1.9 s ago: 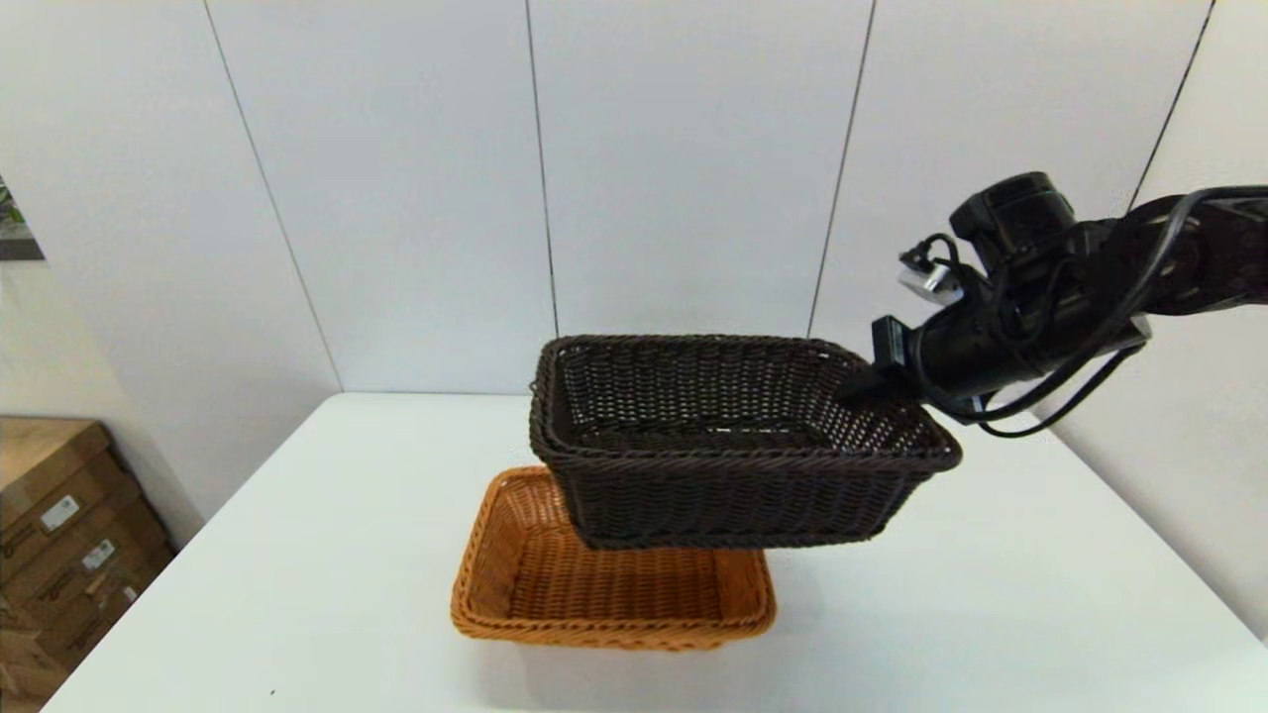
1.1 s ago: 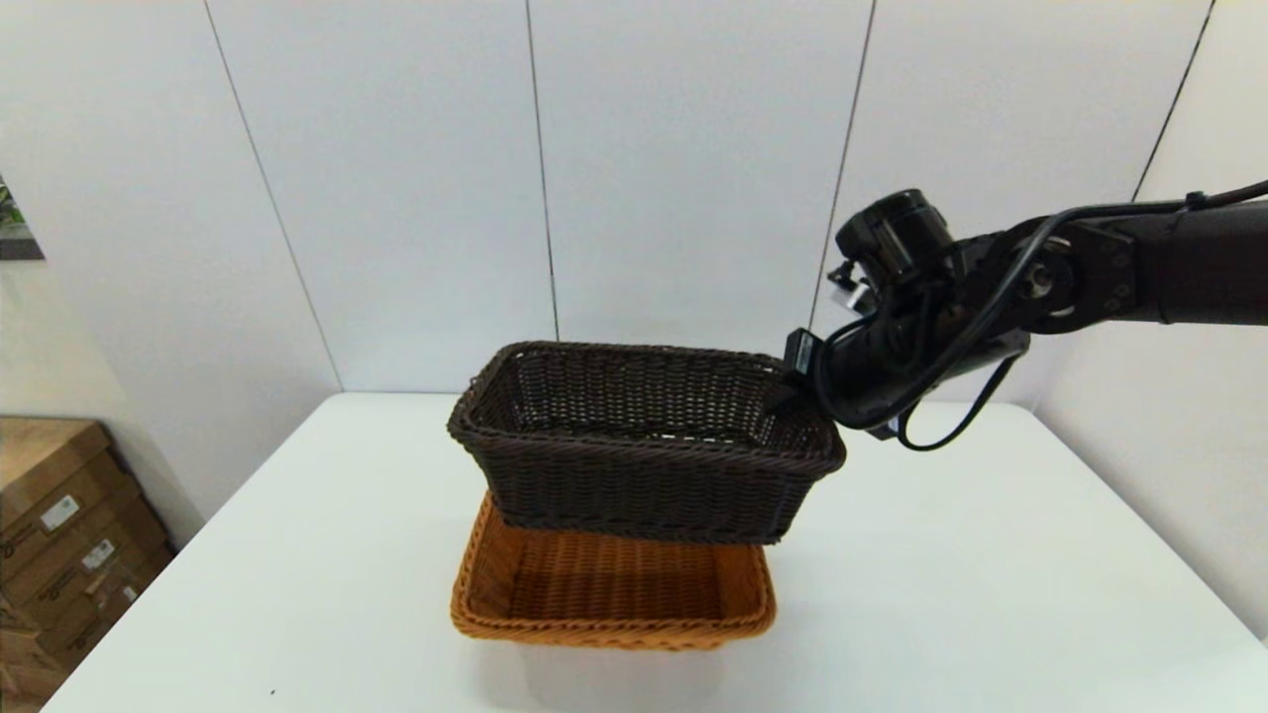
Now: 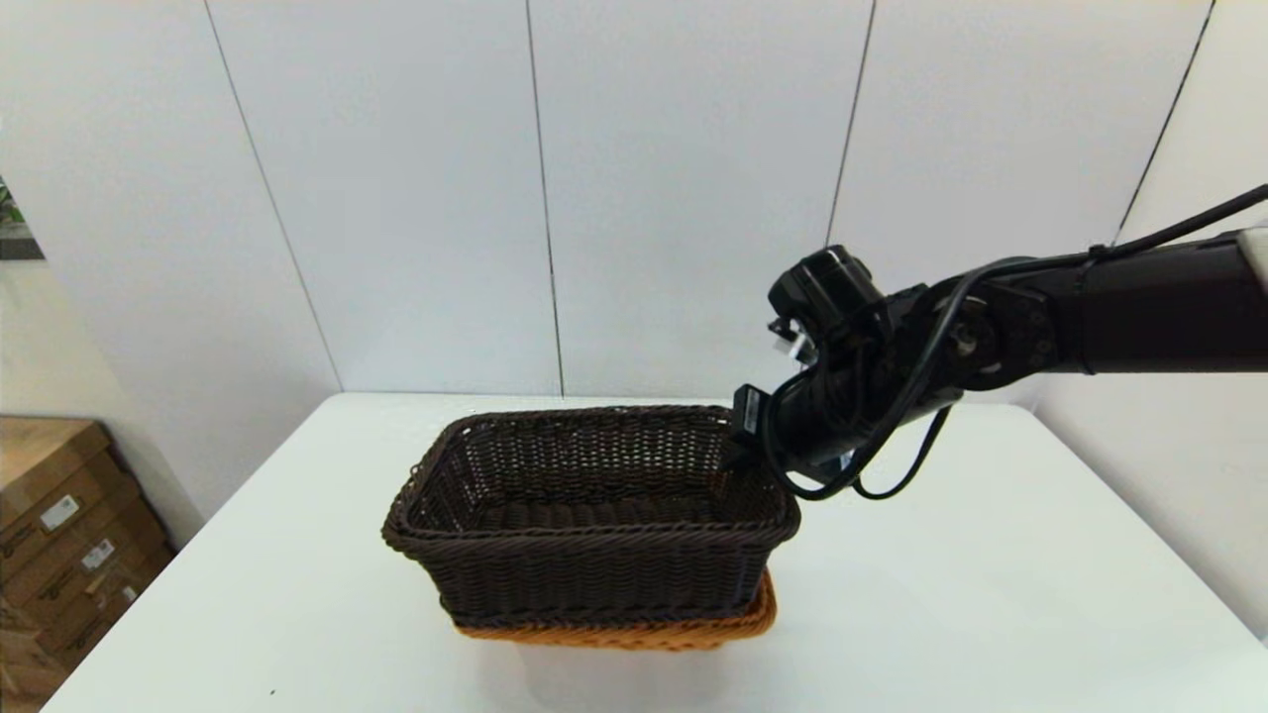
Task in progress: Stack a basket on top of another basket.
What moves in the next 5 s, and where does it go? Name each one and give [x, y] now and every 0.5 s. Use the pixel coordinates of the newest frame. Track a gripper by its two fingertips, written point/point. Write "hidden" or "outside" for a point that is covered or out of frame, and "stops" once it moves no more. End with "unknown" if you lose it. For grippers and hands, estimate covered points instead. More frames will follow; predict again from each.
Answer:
dark brown wicker basket: [594, 515] [586, 497] [578, 480] [589, 480] [603, 486] [608, 490] [611, 492] [614, 497] [607, 506] stops
robot's right gripper: [724, 467]/[736, 472] [714, 453]/[725, 459] [704, 437]/[714, 442] [709, 443]/[719, 448] [718, 444]/[728, 449] [721, 448]/[731, 453] [725, 456]/[735, 460] [727, 456]/[737, 460] [723, 461]/[733, 465] stops

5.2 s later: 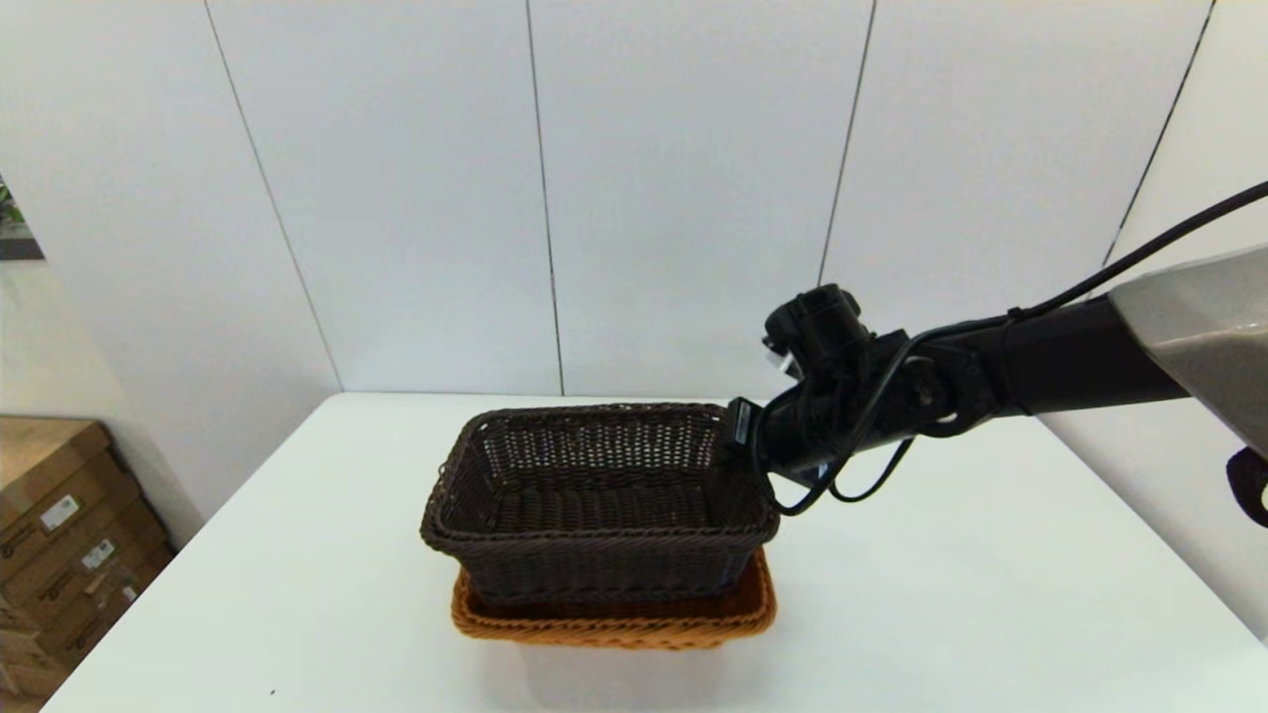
robot's right gripper: [717, 461]/[728, 467] [701, 451]/[749, 474] [696, 445]/[758, 475] [695, 444]/[762, 476] [698, 442]/[768, 476] [741, 414]/[814, 450] [842, 394]/[923, 420] [1042, 520]/[1136, 515] [1150, 677]/[1256, 650] outside outside

